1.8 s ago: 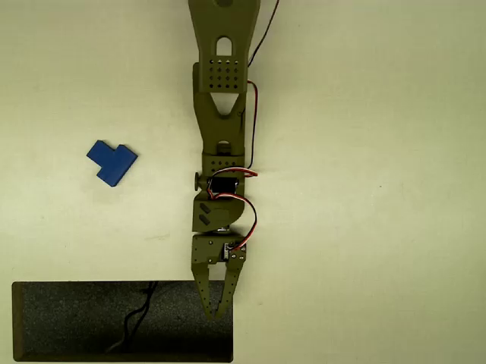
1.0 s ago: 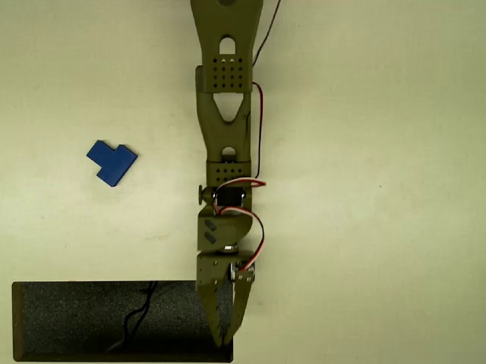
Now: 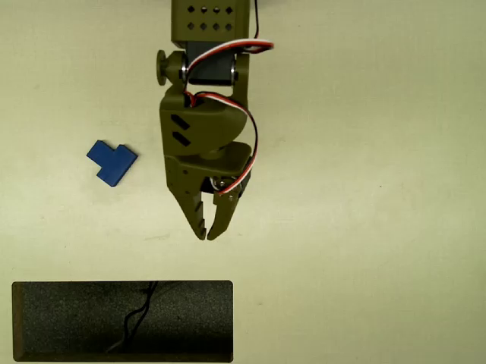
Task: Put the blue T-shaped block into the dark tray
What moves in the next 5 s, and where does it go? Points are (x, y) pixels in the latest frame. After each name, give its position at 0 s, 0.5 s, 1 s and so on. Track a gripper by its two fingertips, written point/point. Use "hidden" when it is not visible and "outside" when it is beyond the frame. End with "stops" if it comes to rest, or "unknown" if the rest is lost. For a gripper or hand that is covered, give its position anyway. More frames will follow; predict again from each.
blue T-shaped block: (112, 162) (112, 162) (112, 162) (112, 162) (111, 165) (111, 204) (111, 219) (111, 221) (115, 223) (139, 241) (161, 260)
olive green gripper: (202, 239)/(210, 240) (211, 160)/(218, 160) (156, 124)/(163, 127) (122, 126)/(127, 130) (109, 144)/(115, 147) (111, 185)/(117, 189) (105, 198)/(111, 201) (90, 196)/(95, 199) (82, 197)/(88, 200) (116, 221)/(122, 223) (138, 242)/(144, 243)

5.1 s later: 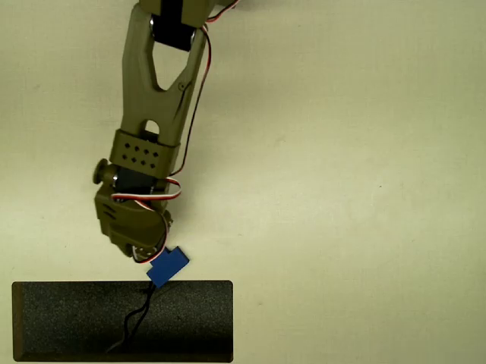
blue T-shaped block: (165, 262) (165, 262) (164, 265) (161, 278) hidden hidden hidden hidden hidden hidden hidden
olive green gripper: (141, 245)/(147, 246) (181, 234)/(188, 235) (176, 231)/(182, 232) (162, 260)/(168, 262) (145, 303)/(152, 303) (166, 341)/(174, 342) (203, 331)/(209, 331) (211, 322)/(217, 322) stops

